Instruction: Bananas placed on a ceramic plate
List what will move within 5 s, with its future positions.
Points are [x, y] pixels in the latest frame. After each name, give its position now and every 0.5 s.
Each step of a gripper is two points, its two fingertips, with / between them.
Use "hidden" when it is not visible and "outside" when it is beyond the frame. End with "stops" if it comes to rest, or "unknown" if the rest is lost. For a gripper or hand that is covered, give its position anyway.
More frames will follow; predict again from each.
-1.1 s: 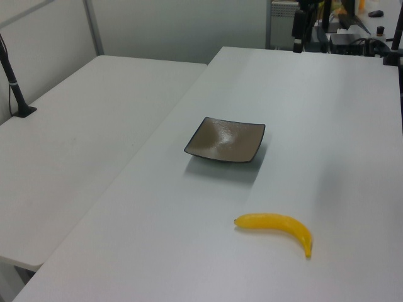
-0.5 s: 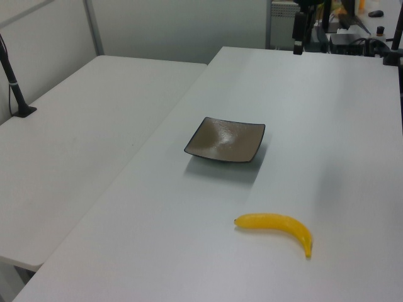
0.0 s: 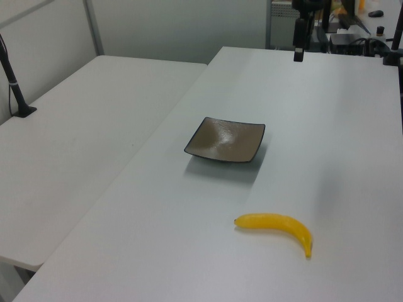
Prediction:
yellow banana: [280, 226] [280, 226] [280, 226] [280, 226] [280, 226] [280, 226] [280, 226] [280, 226] [278, 220] [271, 188] [271, 133]
gripper: [304, 50]/[298, 61] [304, 69]/[301, 83] [323, 116]/[322, 136] [308, 149]/[303, 169] [296, 182]/[290, 204] [295, 202]/[289, 224] [287, 211]/[282, 233] [286, 215]/[281, 233] [284, 221]/[282, 229] [276, 187]/[273, 195] [277, 130]/[274, 136]

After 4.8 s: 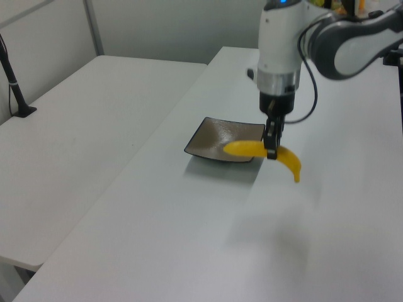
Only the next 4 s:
yellow banana: [269, 154] [273, 107] [276, 95] [264, 103] [243, 121] [231, 123] [221, 138] [225, 141] [227, 143]
gripper: [275, 152]/[272, 159] [277, 104]/[276, 109] [274, 92]/[279, 97] [258, 102]/[266, 106] [237, 119]/[245, 123] [225, 118]/[232, 124] [216, 118]/[228, 129] [215, 97]/[228, 115] [275, 51]/[282, 67]

